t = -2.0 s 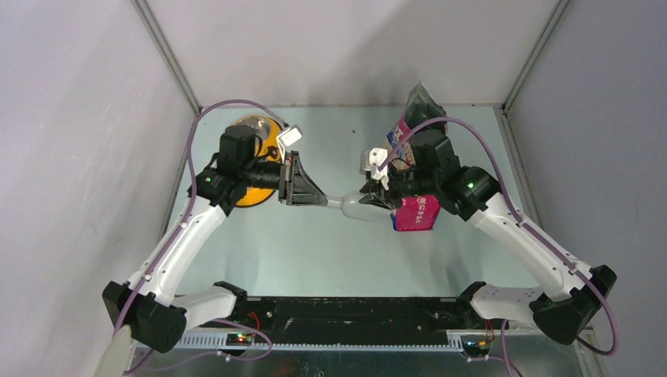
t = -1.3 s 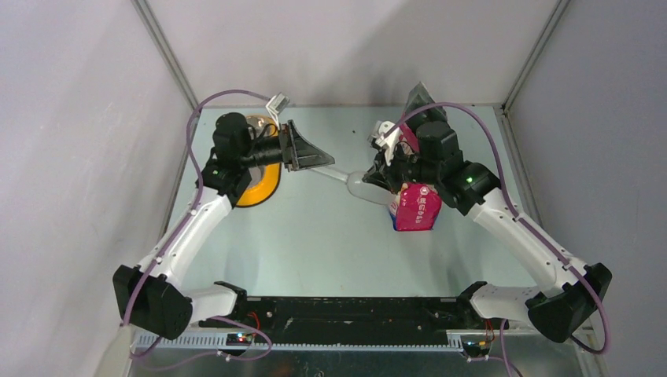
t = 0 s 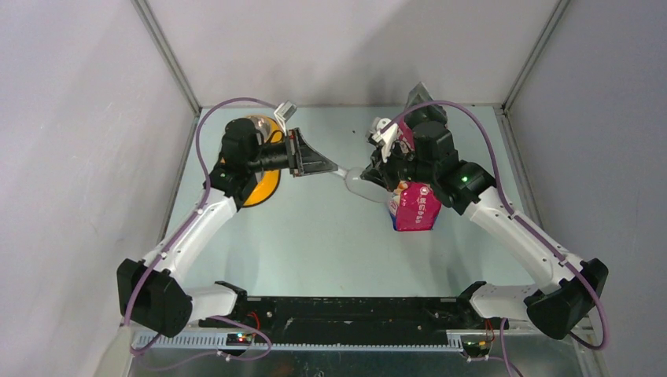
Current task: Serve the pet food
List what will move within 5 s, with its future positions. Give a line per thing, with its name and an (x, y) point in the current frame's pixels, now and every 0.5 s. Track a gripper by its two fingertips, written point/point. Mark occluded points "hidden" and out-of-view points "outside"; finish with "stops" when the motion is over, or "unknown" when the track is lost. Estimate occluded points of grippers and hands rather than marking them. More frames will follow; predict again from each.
clear plastic scoop: (363, 184) (354, 196) (338, 151) (339, 112) hidden hidden hidden hidden hidden (404, 141) (395, 130)
pink pet food bag: (415, 164) (415, 164) (415, 164) (415, 164) (412, 164) (409, 167) (406, 171) stops
robot's left gripper: (337, 168)/(338, 167) (333, 180)/(335, 181) (315, 166)/(319, 169) (374, 92)/(379, 97) (399, 123)/(403, 127) (396, 125)/(402, 129) (396, 144)/(401, 148) (400, 170)/(404, 173) (407, 162)/(412, 163) (392, 131)/(396, 130) (371, 118)/(375, 115)
robot's right gripper: (361, 174)/(361, 174) (392, 151)/(405, 137) (438, 127)/(455, 125) (445, 130)/(445, 130) (434, 131)/(434, 131) (422, 138)/(424, 137) (451, 132)/(470, 125) (457, 138)/(477, 132) (458, 152)/(476, 149) (459, 162)/(478, 159) (461, 162)/(481, 159)

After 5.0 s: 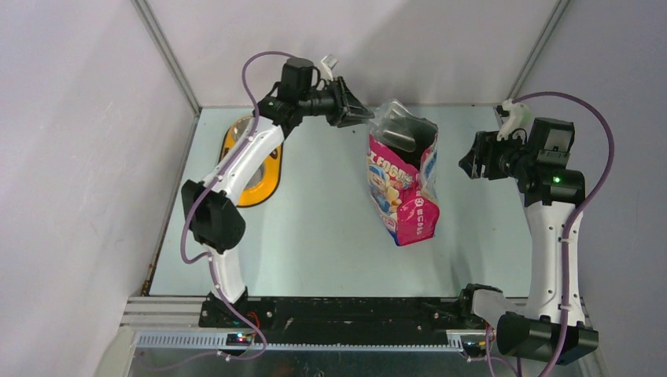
clear plastic scoop: (394, 129) (387, 105) hidden hidden hidden hidden (387, 135) (384, 134) (384, 125) (378, 116) (322, 83)
robot's left gripper: (370, 118)/(373, 115) (363, 93)/(366, 90) (389, 139)/(393, 143) (390, 160)/(393, 165) (386, 167)/(390, 169) (389, 141)/(392, 139) (365, 123)/(367, 120) (355, 121)/(357, 117) (354, 114)/(353, 109) (355, 116)/(352, 111) (293, 84)/(290, 80)
robot's right gripper: (461, 162)/(481, 159) (462, 162)/(482, 160) (462, 164)/(482, 161) (458, 170)/(477, 167) (457, 171)/(476, 167) (459, 173)/(479, 170) (460, 174)/(480, 171) (461, 175)/(481, 173) (465, 180)/(485, 177) stops

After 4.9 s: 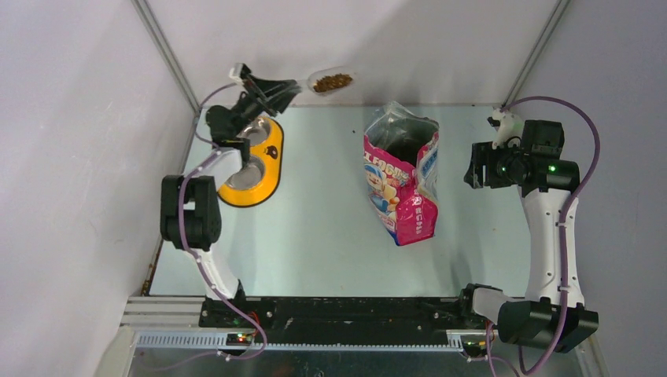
clear plastic scoop: (328, 82) (271, 87) (242, 110) (234, 121) (232, 129) (240, 129) (247, 128) (263, 97) (358, 112) (372, 127) hidden
robot's left gripper: (299, 85)/(296, 81) (243, 96)/(240, 92) (213, 120)/(211, 116) (207, 139)/(206, 135) (206, 135)/(206, 130) (219, 125)/(221, 121) (233, 117)/(239, 116) (246, 84)/(252, 85) (331, 107)/(333, 109) (352, 113)/(356, 117) (383, 124)/(387, 129)
robot's right gripper: (466, 178)/(487, 175) (464, 178)/(484, 175) (463, 177)/(483, 174) (462, 177)/(483, 174) (461, 180)/(482, 177) (461, 183)/(482, 180) (462, 184)/(482, 181) (458, 183)/(479, 180) (452, 184)/(471, 182) (451, 187)/(470, 185) (448, 191)/(467, 189)

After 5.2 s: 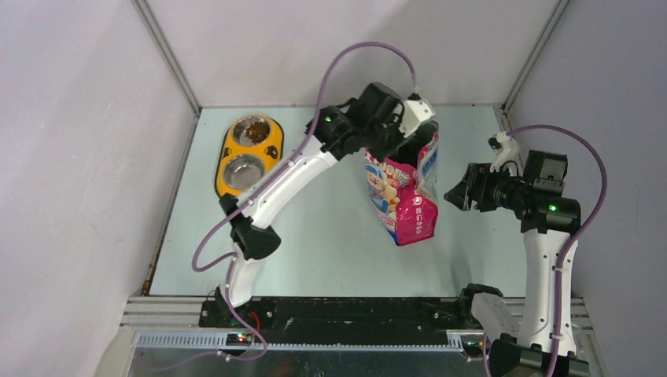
clear plastic scoop: hidden hidden hidden hidden hidden (394, 158) (388, 148) (385, 136) (386, 126) (362, 122) (303, 119)
robot's left gripper: (389, 144)/(393, 149) (390, 158)/(393, 163) (394, 176)/(398, 180) (396, 175)/(400, 177) (388, 150)/(392, 148) (377, 129)/(380, 127) (361, 128)/(364, 124) (353, 123)/(354, 118) (354, 116)/(352, 111) (348, 113)/(346, 109) (274, 96)/(272, 92)
robot's right gripper: (446, 195)/(464, 193) (443, 201)/(461, 199) (442, 201)/(460, 200) (442, 201)/(460, 200) (447, 197)/(466, 197) (451, 195)/(469, 195) (458, 195)/(478, 194) (462, 197)/(482, 196) (464, 196)/(486, 195) (464, 198)/(486, 197) (459, 197)/(480, 195)

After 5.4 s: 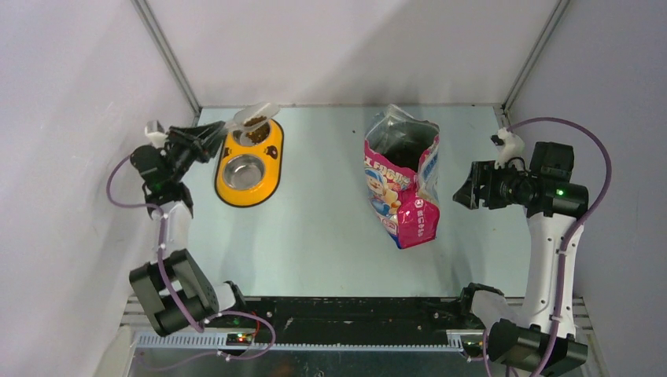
clear plastic scoop: (253, 117) (220, 146) (218, 168) (224, 173) (242, 146) (260, 119) (329, 83) (392, 135) hidden hidden hidden
robot's left gripper: (224, 127)/(222, 122) (195, 161)/(194, 157) (196, 179)/(196, 175) (197, 176)/(199, 171) (214, 163)/(219, 160) (221, 144)/(226, 143) (311, 72)/(316, 77) (386, 133)/(390, 137) (396, 145)/(400, 150) (394, 170)/(397, 175) (402, 179)/(406, 182)

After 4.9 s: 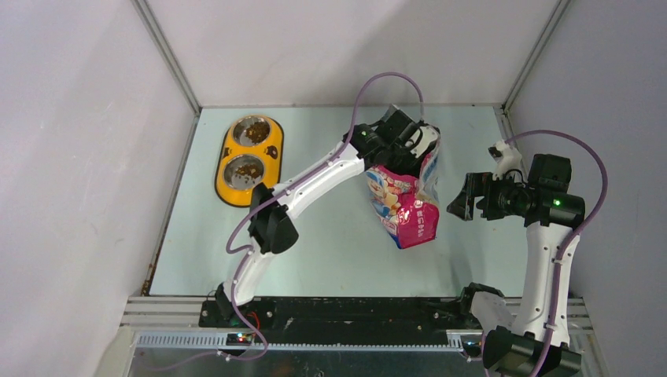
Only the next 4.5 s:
clear plastic scoop: hidden hidden hidden hidden (400, 133) (397, 133) (389, 132) (380, 135) (380, 136) (389, 143)
robot's left gripper: (399, 176)/(403, 181) (401, 177)/(405, 180) (410, 164)/(414, 163) (399, 152)/(402, 151) (378, 132)/(380, 128) (368, 119)/(369, 116) (360, 123)/(362, 119) (355, 124)/(357, 122) (354, 125)/(357, 123) (360, 131)/(362, 128)

